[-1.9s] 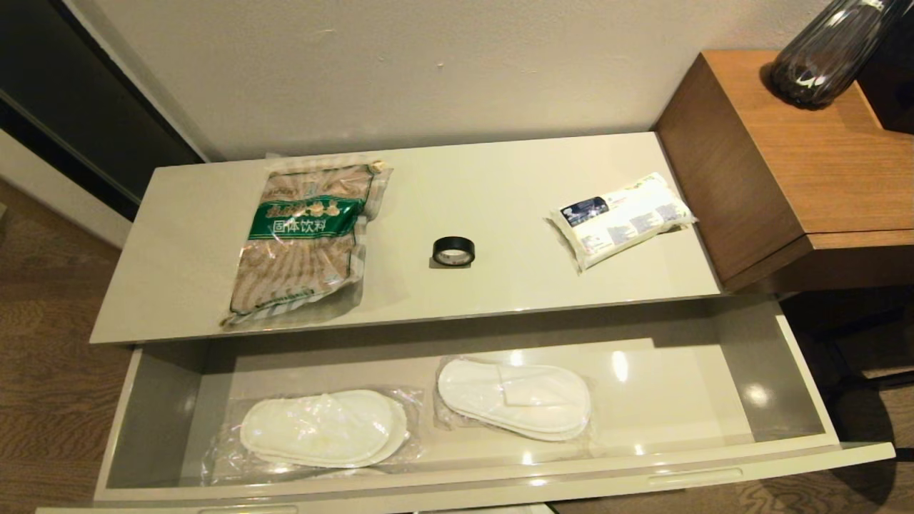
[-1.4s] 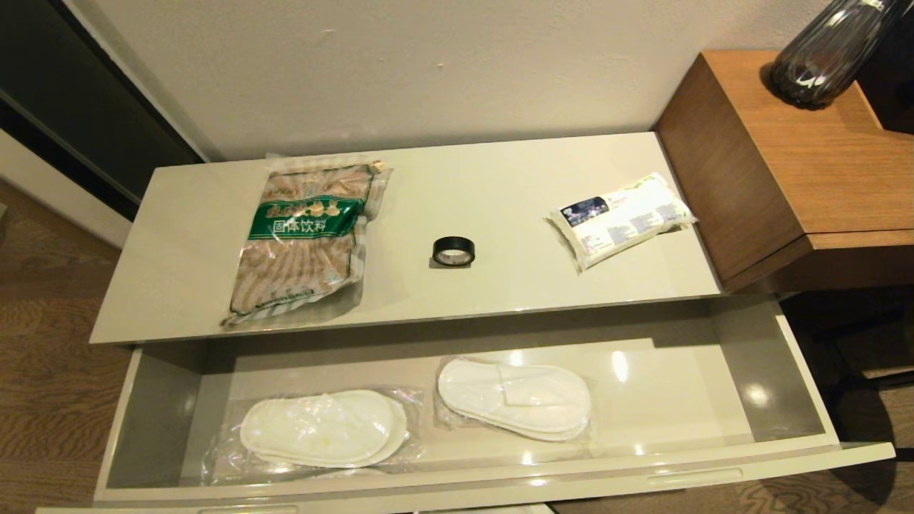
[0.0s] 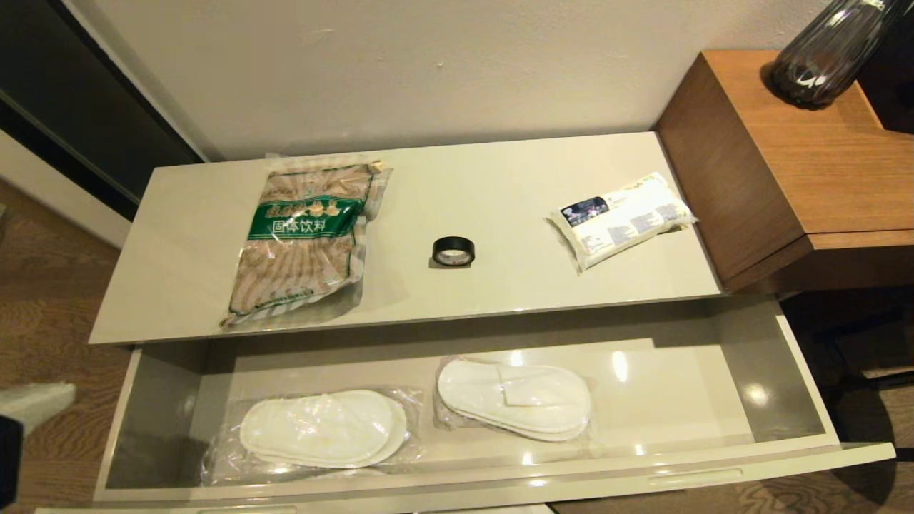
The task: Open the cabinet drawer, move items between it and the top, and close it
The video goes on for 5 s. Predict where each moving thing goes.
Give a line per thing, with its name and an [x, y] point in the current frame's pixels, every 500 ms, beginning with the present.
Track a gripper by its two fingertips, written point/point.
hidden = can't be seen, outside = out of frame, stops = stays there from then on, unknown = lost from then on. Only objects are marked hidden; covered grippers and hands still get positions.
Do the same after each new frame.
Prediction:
robot's left gripper: [66, 397]/[70, 398] [131, 345]/[134, 348] [206, 343]/[209, 354] [250, 288]/[273, 333] [251, 264]/[288, 314] [238, 238]/[287, 285] [245, 252]/[293, 297] [261, 257]/[306, 303] [235, 252]/[276, 308] [237, 256]/[281, 310] [257, 270]/[311, 311]

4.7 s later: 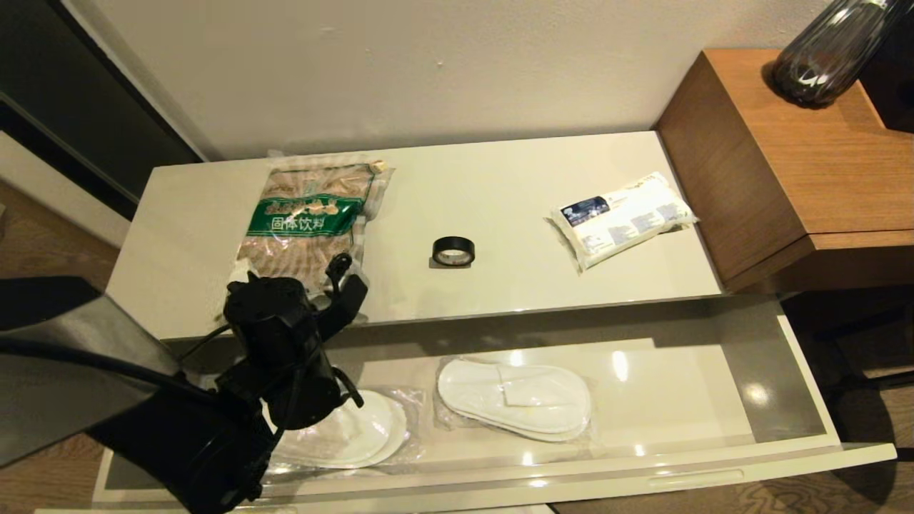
green and brown drink mix bag: [306, 236] [307, 235] [308, 234] [308, 235] [307, 236] [302, 234] [290, 238] [262, 249] [173, 265] [169, 320] [203, 392]
robot's left gripper: [247, 264]/[297, 313] [254, 264]/[310, 300] [271, 253]/[324, 286] [288, 253]/[338, 290] [302, 267]/[334, 293] [312, 267]/[319, 272] [278, 252]/[286, 256] [189, 253]/[202, 257] [22, 259]/[43, 262] [48, 309]/[67, 315] [77, 363]/[90, 372]

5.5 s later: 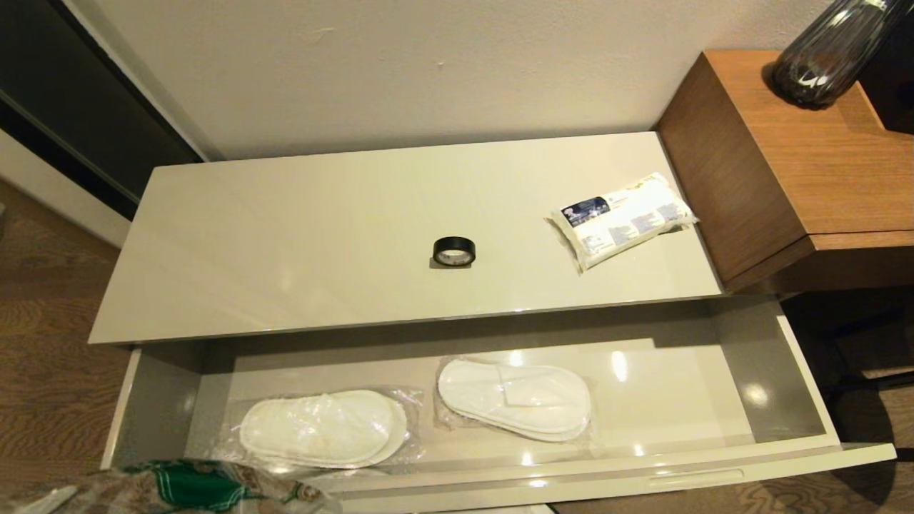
green and brown drink mix bag: [183, 494] [261, 469] [283, 443] [287, 440] [290, 431] [291, 408] [293, 389] [294, 391] [295, 393] [298, 394] [304, 391]
robot's left gripper: [72, 493]/[80, 504] [171, 466]/[178, 474] [231, 451]/[238, 456] [247, 445]/[254, 446] [249, 424]/[282, 433] [230, 382]/[292, 399] [177, 362]/[263, 373] [187, 355]/[270, 360] [178, 352]/[259, 349] [190, 382]/[265, 376] [183, 361]/[261, 359]

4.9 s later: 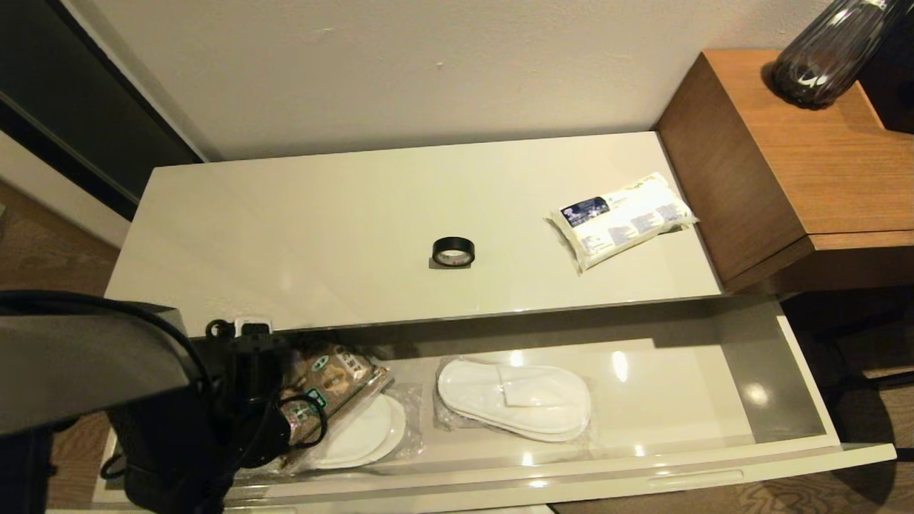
robot's left gripper: [188, 370]/[264, 367] [117, 336]/[199, 338] [75, 334]/[80, 335] [145, 349]/[149, 351] [282, 313]/[289, 320] [337, 258]/[377, 303] [363, 244]/[411, 304] [403, 249]/[450, 314] [432, 246]/[467, 319] [436, 242]/[464, 315] [445, 240]/[469, 309]

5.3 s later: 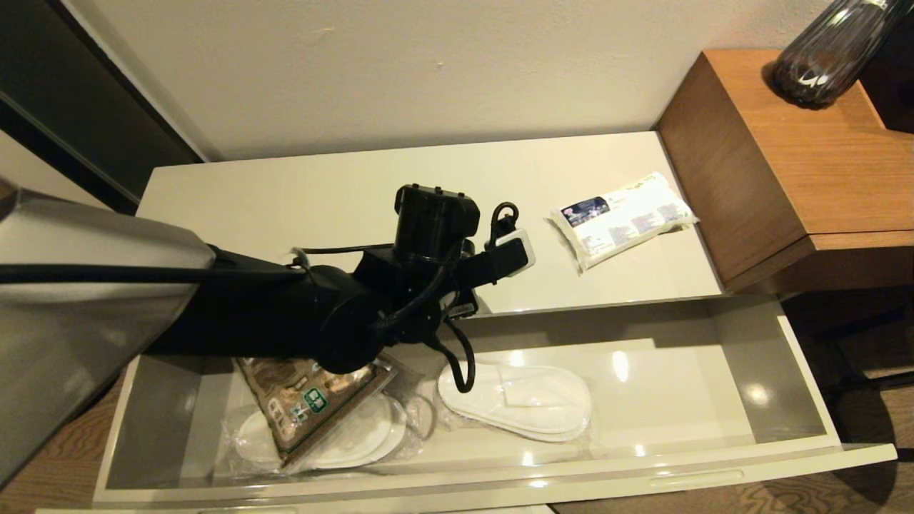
green and brown drink mix bag: [304, 390] [304, 390] [304, 390] [304, 390] [304, 390] [304, 390] [304, 390] [304, 390] [306, 384] [308, 376] [308, 372]
black tape roll: [453, 251] [453, 251] [453, 251] [451, 235] [404, 268] hidden hidden hidden hidden hidden hidden
robot's left gripper: [448, 224]/[472, 291] [448, 217]/[470, 279] [458, 237]/[463, 249] [456, 223]/[460, 232] [395, 251]/[400, 262] [317, 367]/[322, 380] [334, 422]/[338, 435] [368, 432]/[373, 443] [388, 432]/[393, 441] [388, 431]/[392, 439] [379, 428]/[384, 437]

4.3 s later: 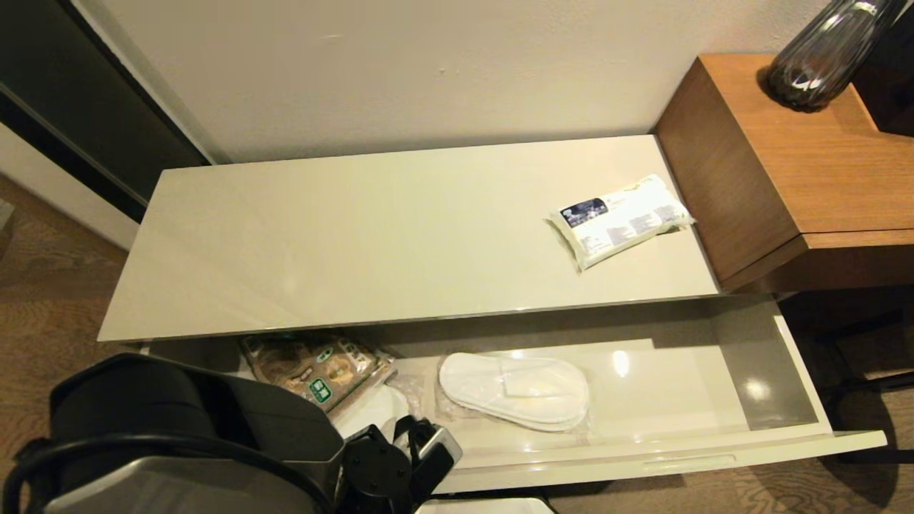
robot's left gripper: [388, 431]/[393, 438] [383, 433]/[388, 441] [368, 408]/[373, 416] [362, 391]/[368, 399] [361, 360]/[367, 367] [350, 348]/[356, 354] [335, 381]/[341, 389] [337, 377]/[342, 384] [353, 360]/[359, 366] [358, 371]/[363, 377] [352, 362]/[373, 388]

